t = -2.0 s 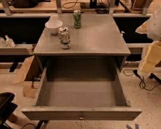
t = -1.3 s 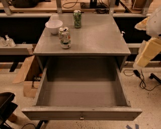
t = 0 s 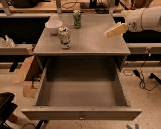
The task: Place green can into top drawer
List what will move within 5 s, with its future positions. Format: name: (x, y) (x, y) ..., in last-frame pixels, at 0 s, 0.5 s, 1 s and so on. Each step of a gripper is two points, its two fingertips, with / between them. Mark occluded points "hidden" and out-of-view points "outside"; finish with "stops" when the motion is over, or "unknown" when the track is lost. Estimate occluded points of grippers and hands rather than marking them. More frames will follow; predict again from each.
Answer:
robot gripper with yellow fingers: (105, 35)/(122, 12) (102, 33)/(119, 12) (94, 29)/(111, 11) (86, 26)/(102, 11) (80, 24)/(95, 11) (78, 23)/(94, 11) (74, 20)/(92, 10) (71, 18)/(91, 8) (70, 17)/(90, 8) (68, 18)/(85, 11) (69, 17)/(80, 12)

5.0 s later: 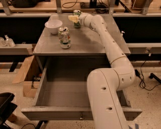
green can: (77, 19) (76, 19) (75, 19) (75, 19) (75, 19) (79, 17) (84, 17) (87, 25) (89, 29) (89, 41) (88, 54)
robot gripper with yellow fingers: (69, 17)/(80, 12) (70, 17)/(75, 14) (69, 17)/(75, 14) (69, 17)/(75, 14) (69, 17)/(75, 14) (72, 16)/(79, 10) (76, 16)/(84, 10) (79, 24)/(86, 17) (80, 29)/(88, 20) (81, 41)/(89, 33) (80, 54)/(87, 46)

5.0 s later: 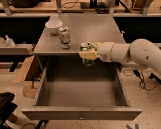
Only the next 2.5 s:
green can: (88, 54) (82, 65) (79, 72) (77, 75) (77, 74) (76, 73)
robot gripper with yellow fingers: (80, 54)/(87, 46) (75, 66)/(82, 58) (73, 73)/(79, 65) (71, 76)/(77, 67) (71, 75)/(77, 67) (71, 74)/(77, 66)

